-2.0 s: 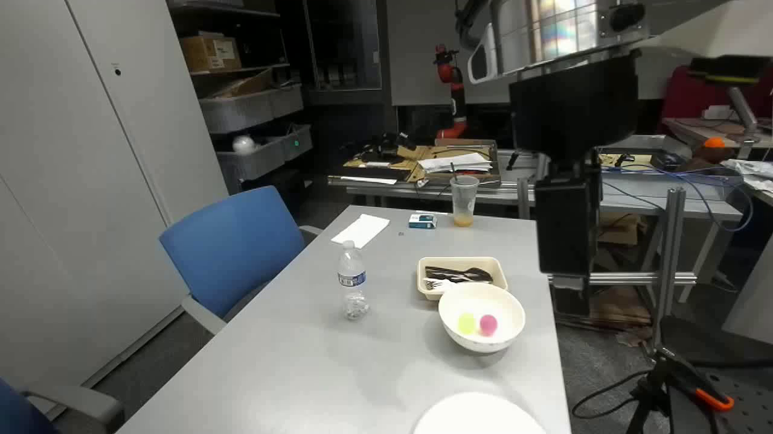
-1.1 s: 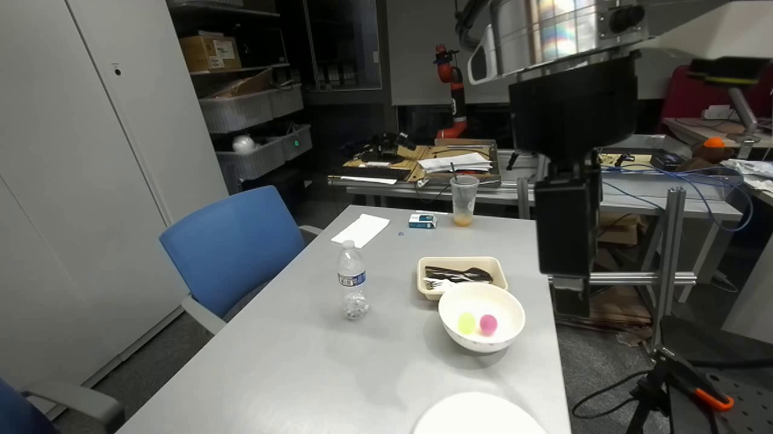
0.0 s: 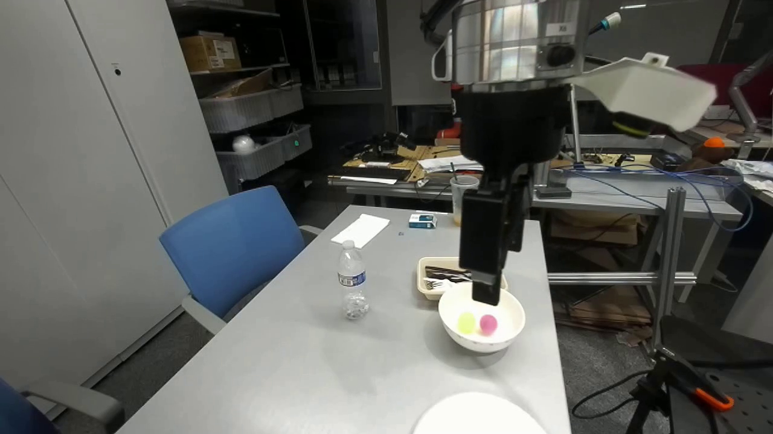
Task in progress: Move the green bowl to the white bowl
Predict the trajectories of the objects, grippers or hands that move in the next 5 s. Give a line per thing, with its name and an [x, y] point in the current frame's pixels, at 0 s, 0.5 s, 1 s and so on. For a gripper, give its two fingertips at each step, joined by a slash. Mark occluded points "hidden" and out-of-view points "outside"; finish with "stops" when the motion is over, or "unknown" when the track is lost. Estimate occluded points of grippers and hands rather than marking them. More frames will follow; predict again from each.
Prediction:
gripper: [510, 246]/[488, 293] [470, 279]/[444, 327] [474, 332]/[448, 383] [478, 344]/[453, 395] [482, 361]/[457, 412] [475, 395]/outside [474, 422]/outside [474, 430]/outside outside outside outside

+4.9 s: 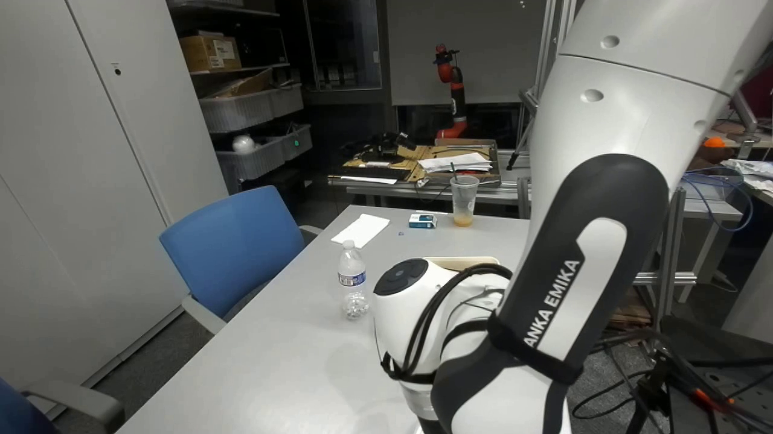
green ball: hidden hidden hidden [507, 361] [498, 331] [482, 286] [471, 278] [469, 288] [473, 300] [478, 311] [479, 315]
gripper: outside outside [504, 373]/[494, 394] [510, 358]/[500, 377] [501, 337]/[489, 354] [487, 275]/[472, 284] [476, 284]/[460, 291] [475, 287]/[459, 293] [481, 287]/[455, 296] [478, 286]/[443, 300] [483, 283]/[447, 303]

